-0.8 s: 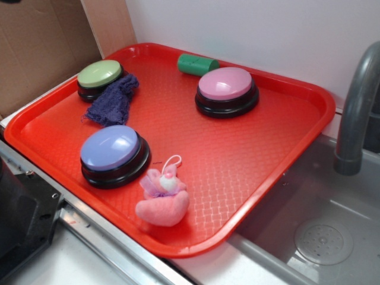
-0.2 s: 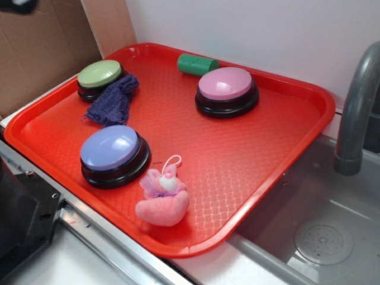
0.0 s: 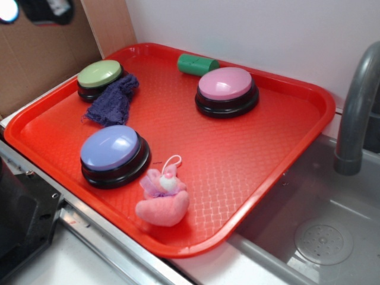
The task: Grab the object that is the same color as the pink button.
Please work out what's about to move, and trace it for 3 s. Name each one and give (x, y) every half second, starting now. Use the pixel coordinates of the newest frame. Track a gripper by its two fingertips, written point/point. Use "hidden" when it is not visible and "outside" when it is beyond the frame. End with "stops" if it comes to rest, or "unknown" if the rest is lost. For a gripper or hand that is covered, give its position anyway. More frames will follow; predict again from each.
pink plush toy: (164, 199) (164, 199) (164, 199) (167, 203) (169, 206) (156, 139) (144, 71)
robot's right gripper: (17, 20)/(61, 19) (85, 97)/(143, 81) (137, 166)/(192, 149) (159, 199)/(213, 182) (161, 203)/(201, 191) (171, 165)/(207, 164) (158, 78)/(185, 83)

